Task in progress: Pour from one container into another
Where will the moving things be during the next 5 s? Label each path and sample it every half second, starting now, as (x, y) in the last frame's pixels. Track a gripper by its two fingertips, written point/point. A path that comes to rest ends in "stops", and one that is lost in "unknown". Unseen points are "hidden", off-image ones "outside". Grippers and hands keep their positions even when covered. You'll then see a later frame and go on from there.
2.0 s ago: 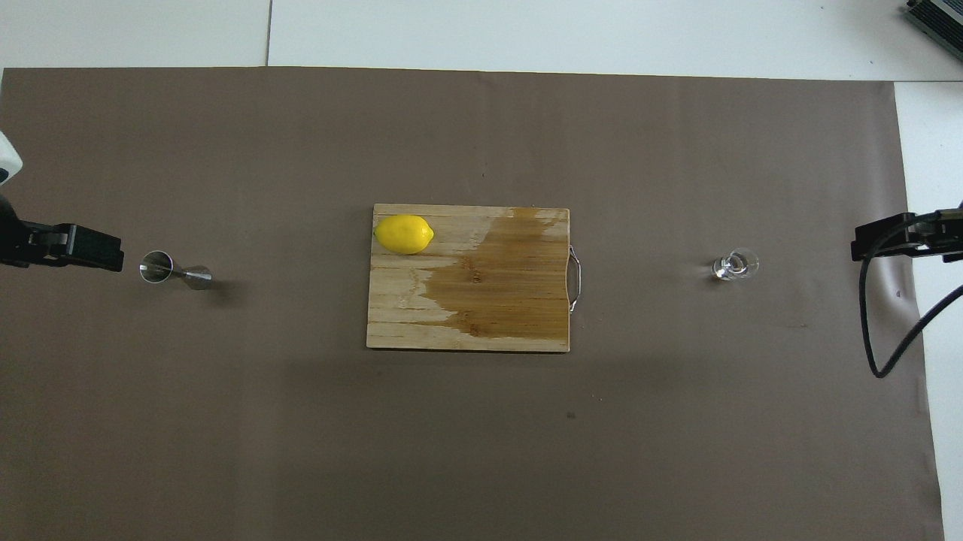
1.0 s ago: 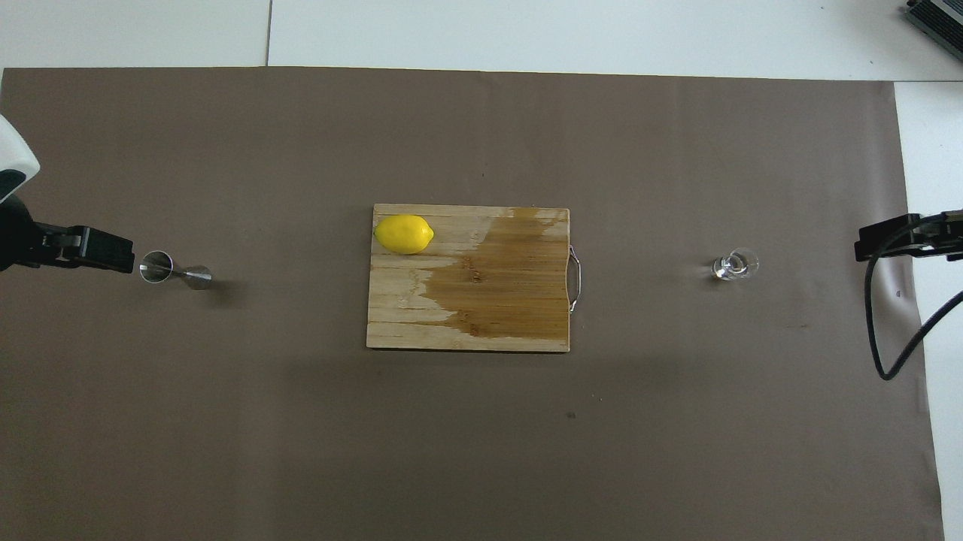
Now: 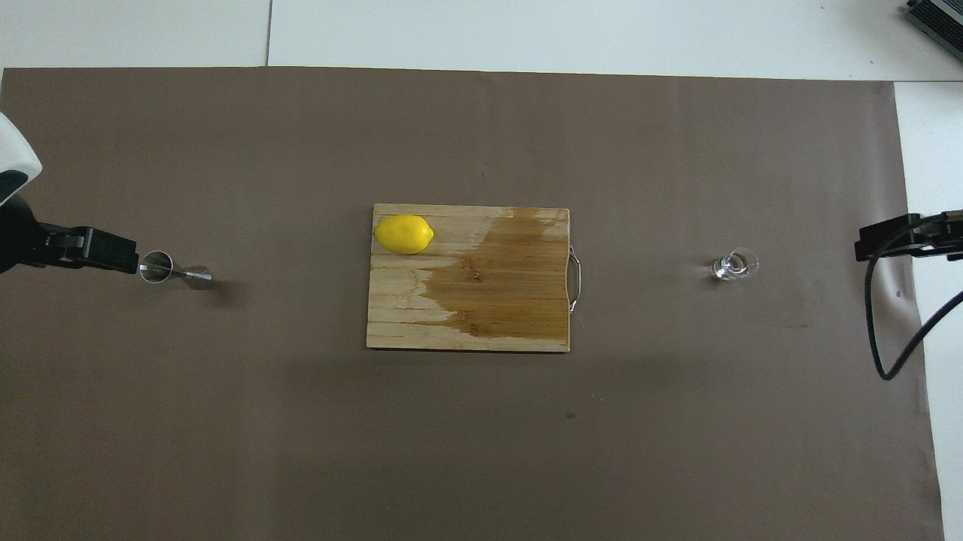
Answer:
robot's left gripper: (128, 263)/(43, 258) (105, 289)/(36, 299) (66, 318)/(26, 356) (88, 288)/(62, 354) (85, 281)/(61, 353) (79, 261)/(63, 334) (82, 246)/(70, 318) (143, 213)/(134, 280) (140, 210)/(133, 276) (139, 226)/(132, 287) (143, 237)/(135, 295)

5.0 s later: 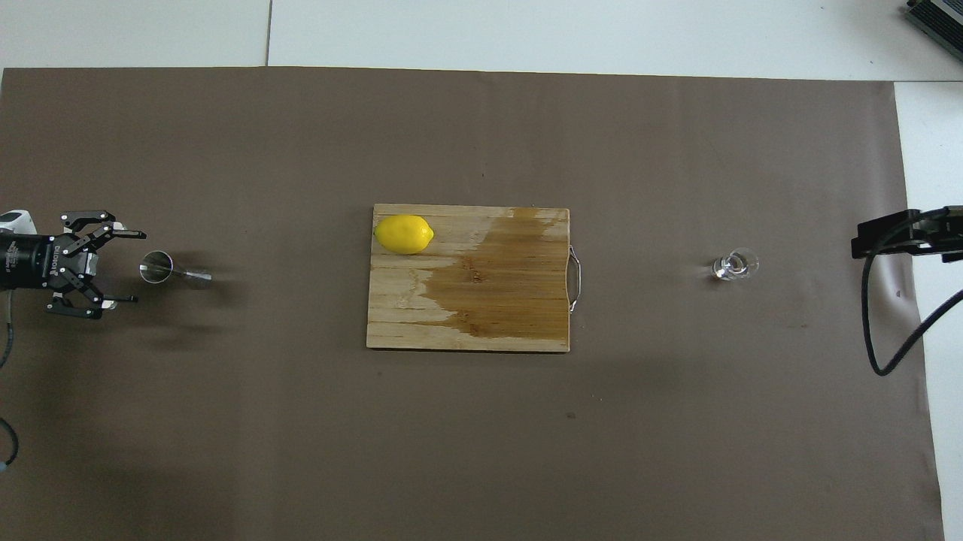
robot's left gripper: (142, 237)/(135, 296) (146, 240)/(138, 298) (153, 238)/(147, 295) (160, 232)/(155, 289) (164, 232)/(160, 288) (167, 233)/(164, 289) (160, 234)/(157, 290) (154, 234)/(152, 291) (159, 239)/(158, 286) stops

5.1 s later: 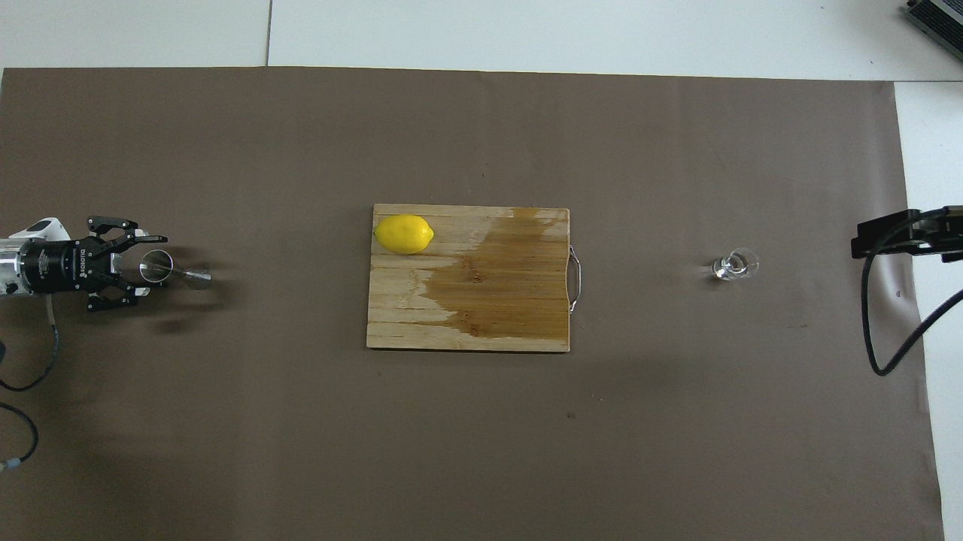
steel jigger: (174, 272) (175, 270) (176, 264) (180, 261) (196, 247) (238, 241) (299, 241) (347, 251) (386, 258) (425, 255) (451, 249)
robot's left gripper: (163, 241)/(163, 282) (165, 244)/(166, 279) (168, 247)/(169, 275) (172, 246)/(172, 274) (192, 233)/(192, 261) (233, 222)/(231, 253) (301, 222)/(299, 253) (345, 234)/(343, 265) (388, 242)/(387, 272) (428, 239)/(429, 269) (458, 232)/(462, 261)

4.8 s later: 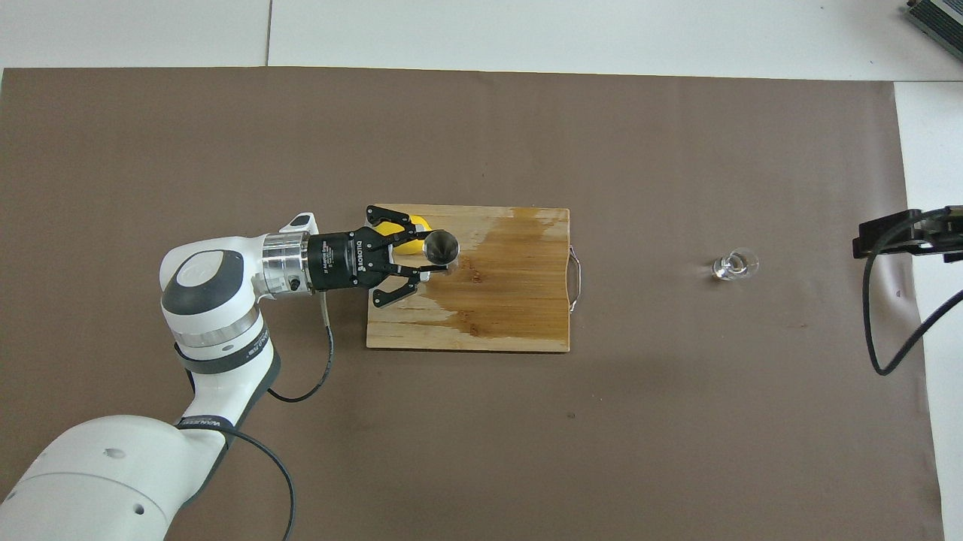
steel jigger: (442, 249) (463, 249) (470, 253) stops
robot's left gripper: (444, 234)/(447, 263) (466, 235)/(471, 263) (473, 238)/(478, 265) (470, 241)/(475, 268) (469, 243)/(474, 269) (464, 236)/(472, 276) (458, 229)/(468, 285) (459, 230)/(469, 286) (447, 220)/(458, 277) (414, 208)/(423, 268) (321, 205)/(320, 269)
robot's right gripper: (946, 251)/(861, 248) (948, 251)/(862, 248) (949, 251)/(864, 248) (950, 251)/(864, 248) (950, 251)/(864, 248) (950, 251)/(864, 248) (950, 251)/(864, 248) (950, 251)/(864, 248) (955, 247)/(869, 246) (947, 232)/(866, 244) (910, 218)/(840, 237)

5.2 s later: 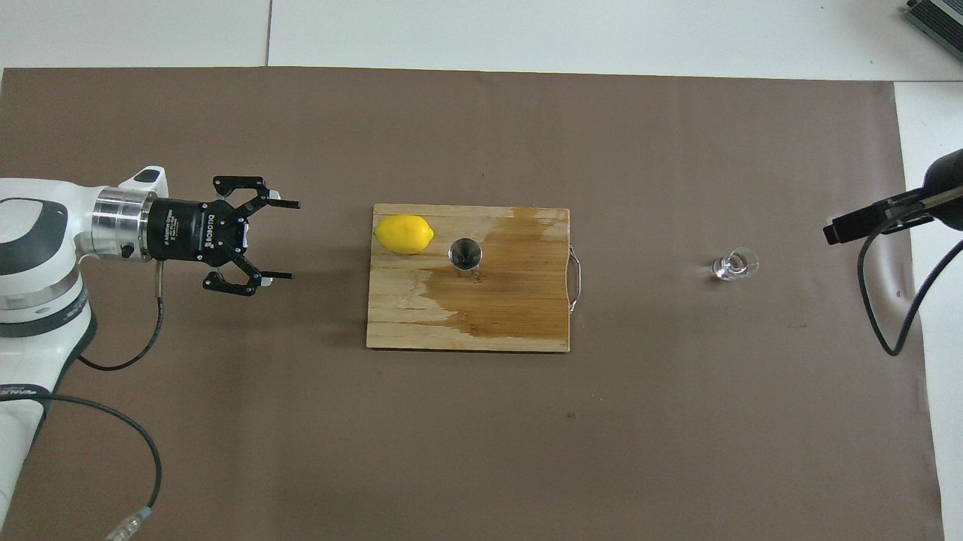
robot's left gripper: (299, 208)/(294, 272) (259, 224)/(233, 280) (203, 237)/(158, 264) (172, 226)/(117, 237) (190, 218)/(129, 224) (218, 216)/(153, 224) (203, 220)/(132, 229) (131, 245)/(54, 254) (111, 296)/(30, 303) (111, 283)/(27, 288) (124, 276)/(41, 280)
robot's right gripper: (899, 215)/(832, 234) (880, 214)/(827, 242) (853, 214)/(821, 253) (830, 227)/(813, 273) (787, 219)/(776, 267) (767, 229)/(763, 279) (759, 237)/(759, 288) (745, 240)/(746, 291) (741, 241)/(742, 291) stops

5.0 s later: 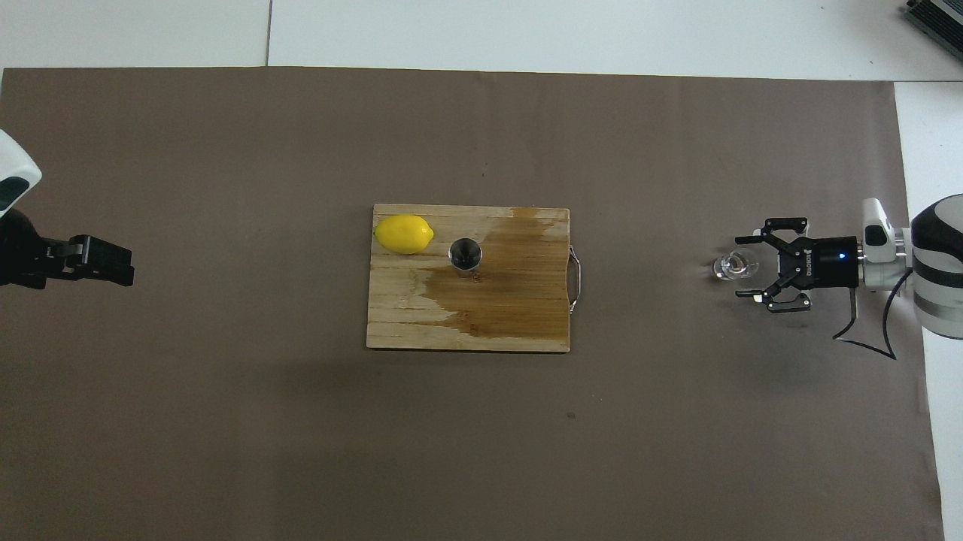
small clear glass: (734, 266) (734, 266) (735, 268) (736, 269) (742, 257) (739, 235) (696, 217) (631, 219) (571, 236) (522, 246) (508, 244)
robot's left gripper: (124, 276)/(42, 280) (119, 276)/(36, 281) (64, 263)/outside (90, 263)/(9, 273) (80, 261)/outside (68, 252)/outside stops
robot's right gripper: (735, 242)/(735, 290) (730, 248)/(731, 288) (728, 252)/(729, 284) (727, 254)/(728, 280) (731, 246)/(731, 273) (738, 220)/(736, 249) (684, 200)/(681, 230) (626, 205)/(625, 236) (562, 225)/(565, 258) (516, 232)/(519, 265) (505, 231)/(507, 263)

